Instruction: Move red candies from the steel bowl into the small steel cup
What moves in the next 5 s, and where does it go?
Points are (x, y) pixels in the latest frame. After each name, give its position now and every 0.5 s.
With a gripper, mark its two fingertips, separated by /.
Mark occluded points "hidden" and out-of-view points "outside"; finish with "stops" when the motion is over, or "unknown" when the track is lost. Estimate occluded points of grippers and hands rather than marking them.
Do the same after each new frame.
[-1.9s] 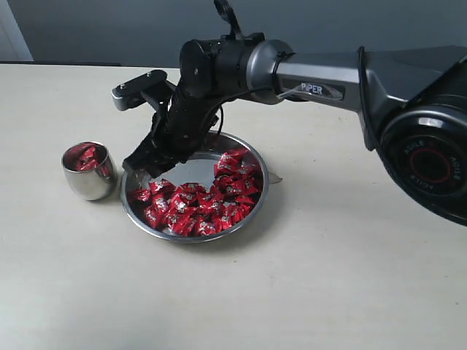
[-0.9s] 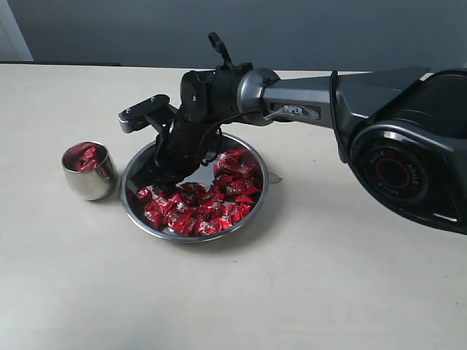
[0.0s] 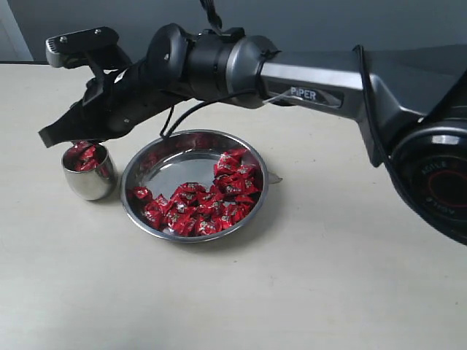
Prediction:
red wrapped candy: (224, 170) (224, 170) (224, 170) (224, 170) (224, 170) (227, 170) (228, 170) (228, 169) (212, 144) (120, 131) (76, 134)
robot's right gripper: (69, 137)/(81, 133) (58, 146)/(78, 138) (108, 177)/(125, 166) (131, 182)/(147, 172) (125, 193)/(141, 184) (188, 184)/(209, 170) (201, 184)/(222, 169) (212, 177)/(212, 177) (201, 142)/(201, 142) (94, 95)/(94, 95) (51, 136)/(51, 136)

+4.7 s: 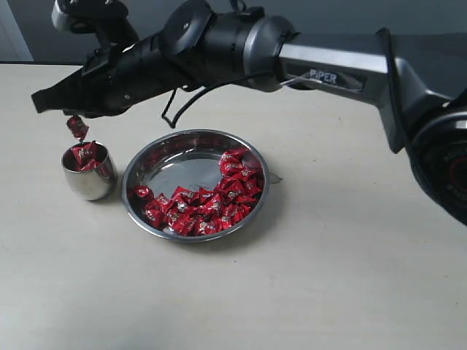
red wrapped candy: (77, 128) (76, 139) (76, 149) (75, 158) stops
red wrapped candy: (205, 195) (205, 195) (205, 195) (205, 195) (205, 195) (205, 195) (205, 197) (203, 197) (180, 173) (124, 138) (82, 138)
robot's right gripper: (58, 107)/(58, 107) (58, 138)/(58, 138) (69, 143)/(69, 143) (61, 140)/(81, 134) (48, 106)/(70, 98) (154, 156)/(169, 145) (198, 200)/(212, 188) (194, 204)/(203, 196) (184, 181)/(185, 181) (108, 126)/(108, 126) (68, 127)/(68, 127)

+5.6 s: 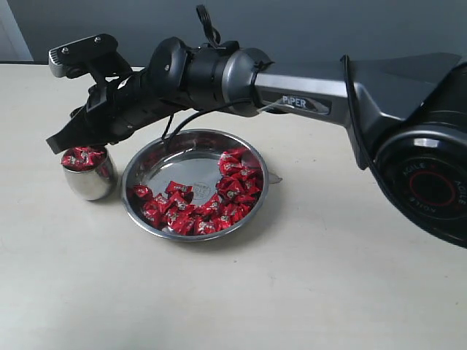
robot's right gripper: (65, 140)/(84, 131) (67, 117)/(87, 107) (132, 161)/(148, 152) (167, 191)/(181, 181) (165, 190)/(182, 178) (165, 191)/(182, 179) (170, 213)/(187, 201) (169, 216)/(175, 212) (161, 188)/(161, 188) (161, 170)/(161, 170) (163, 204)/(179, 189)

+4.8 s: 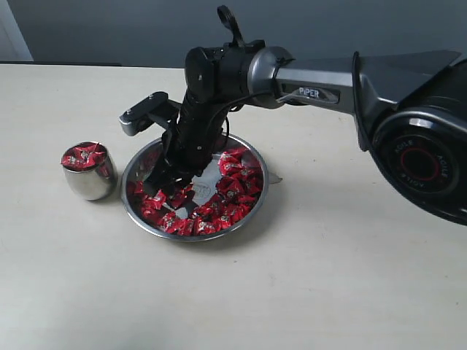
red wrapped candy: (182, 191) (182, 193) (180, 190) (180, 182) (184, 180) (175, 161) (138, 143) (79, 154) stops
robot's right gripper: (162, 199)/(177, 185) (164, 202)/(177, 190) (173, 191)/(173, 191) (174, 168)/(174, 168) (170, 187)/(184, 174) (182, 180)/(183, 179) (121, 124)/(122, 124) (69, 149)/(70, 149) (74, 146)/(74, 145) (64, 149)/(80, 140) (84, 115)/(85, 114)

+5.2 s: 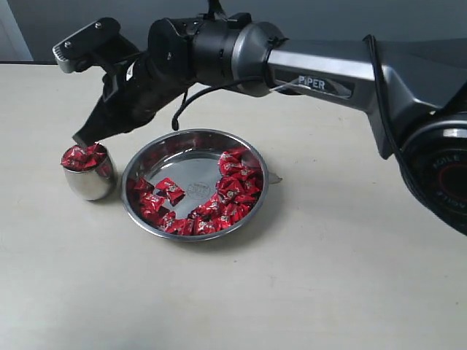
red wrapped candy: (170, 190) (170, 192) (171, 193) (165, 180) (154, 157) (114, 129) (88, 128) (75, 138) (75, 144) (74, 147) (75, 149)
robot's right gripper: (106, 128)/(106, 128) (168, 177)/(187, 164) (152, 193)/(173, 183) (161, 188)/(162, 188) (152, 154)/(152, 154) (97, 111)/(97, 111) (74, 137)/(74, 136) (77, 134)/(77, 134) (78, 147)/(78, 147) stops

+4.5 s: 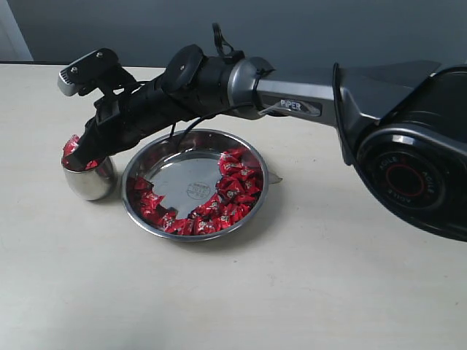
robot's right gripper: (77, 146)/(77, 146) (77, 146)/(77, 146) (80, 153)/(80, 153) (75, 162)/(88, 153) (71, 154)/(85, 145) (66, 138)/(78, 130) (187, 84)/(187, 84) (263, 96)/(263, 96) outside outside outside

